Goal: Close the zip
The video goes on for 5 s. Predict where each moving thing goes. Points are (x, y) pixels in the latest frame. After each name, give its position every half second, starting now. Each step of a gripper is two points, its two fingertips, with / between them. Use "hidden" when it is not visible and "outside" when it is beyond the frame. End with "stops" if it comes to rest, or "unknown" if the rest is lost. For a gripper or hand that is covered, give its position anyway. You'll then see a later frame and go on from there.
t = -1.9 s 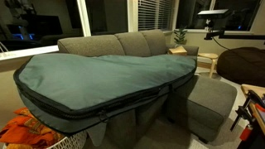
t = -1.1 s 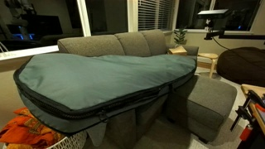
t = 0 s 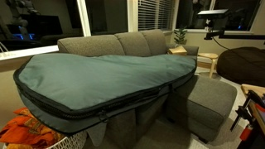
black two-finger gripper: outside outside outside outside outside outside (201, 17)/(208, 14) (203, 24)/(211, 21) (206, 32)/(216, 29) (203, 39)/(215, 36) (196, 43)/(207, 39)

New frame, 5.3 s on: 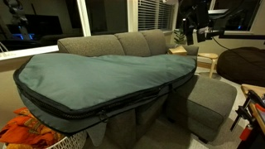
black two-finger gripper: (190, 45)/(201, 41) (182, 55)/(193, 52) (179, 63)/(189, 61) (176, 64)/(186, 62) (174, 69)/(183, 66) (170, 78)/(178, 77) (165, 88)/(172, 92) (155, 93)/(160, 97) (145, 94)/(146, 97) (139, 94)/(138, 99) (139, 95)/(137, 100)

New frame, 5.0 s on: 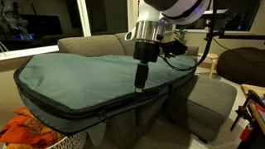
black two-finger gripper: (139, 95)/(137, 100) (132, 91)/(124, 96) (128, 92)/(116, 97) (123, 91)/(108, 95) (123, 91)/(106, 95) (125, 94)/(109, 98) (126, 97)/(111, 101) (127, 104)/(112, 109) (126, 111)/(110, 117) (125, 117)/(108, 124) (123, 125)/(106, 133)

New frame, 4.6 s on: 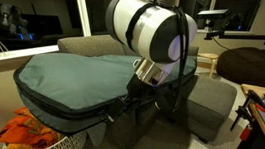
black two-finger gripper: (124, 119)/(107, 125) (123, 127)/(106, 135) (121, 129)/(104, 137) (119, 130)/(101, 139) (117, 131)/(99, 140) (112, 125)/(94, 132) (111, 125)/(94, 133) (108, 123)/(95, 129) (106, 120)/(96, 125) (103, 120)/(101, 121) (102, 119)/(100, 120)

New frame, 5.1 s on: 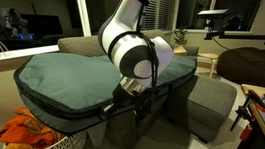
black zipper pull with ring: (102, 116) (102, 116) (103, 115) (107, 113) (110, 111) (115, 109) (120, 107) (125, 105) (130, 104) (135, 102) (139, 100)
black two-finger gripper: (101, 118)/(100, 120) (102, 118)/(100, 119) (103, 116)/(102, 118) (107, 115)/(106, 116) (111, 113)/(110, 114) (116, 111)/(114, 112) (121, 109)/(120, 110) (126, 107)/(125, 108) (131, 105)/(130, 106) (135, 103)/(134, 104) (140, 101)/(139, 103)

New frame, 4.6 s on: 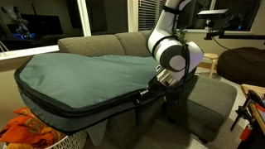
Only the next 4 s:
black zipper pull with ring: (135, 101) (140, 100) (145, 98) (148, 97) (150, 96) stops
black two-finger gripper: (136, 103)/(135, 104) (141, 101)/(140, 102) (146, 99)/(144, 100) (149, 98)/(148, 99) (151, 97)/(149, 99) (159, 92)/(153, 97) (163, 93)/(154, 97) (162, 99)/(153, 104) (162, 99)/(153, 104)

